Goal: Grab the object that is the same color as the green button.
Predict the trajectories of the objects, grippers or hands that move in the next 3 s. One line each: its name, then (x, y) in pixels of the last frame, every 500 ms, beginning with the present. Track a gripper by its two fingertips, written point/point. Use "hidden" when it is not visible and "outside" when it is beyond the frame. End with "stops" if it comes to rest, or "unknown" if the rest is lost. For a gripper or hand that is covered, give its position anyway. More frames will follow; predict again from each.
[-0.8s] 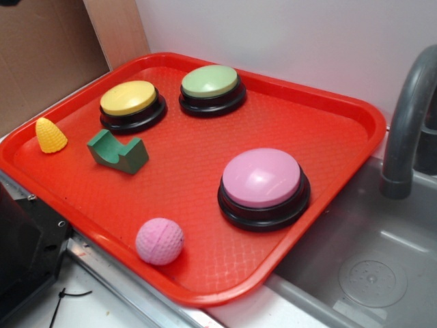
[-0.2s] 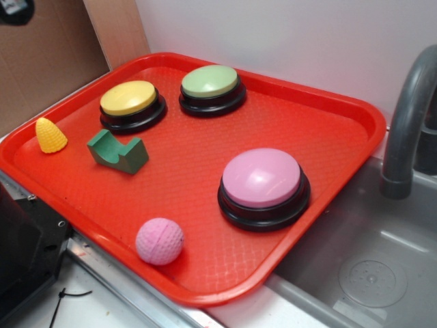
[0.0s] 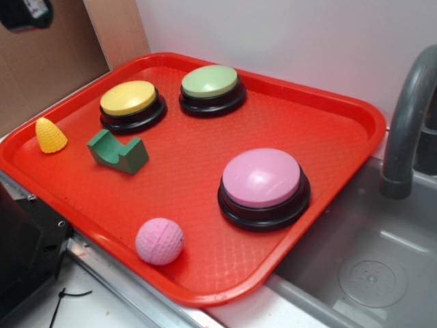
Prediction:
green arch block: (118, 152) (118, 152) (118, 152) (118, 152) (120, 151) (114, 140) (101, 109)
robot's right gripper: outside/(39, 25) (41, 84)/(101, 62) (81, 142)/(131, 115) (100, 169)/(143, 140) (114, 172)/(150, 146) (110, 163)/(140, 141) (99, 128)/(137, 114)

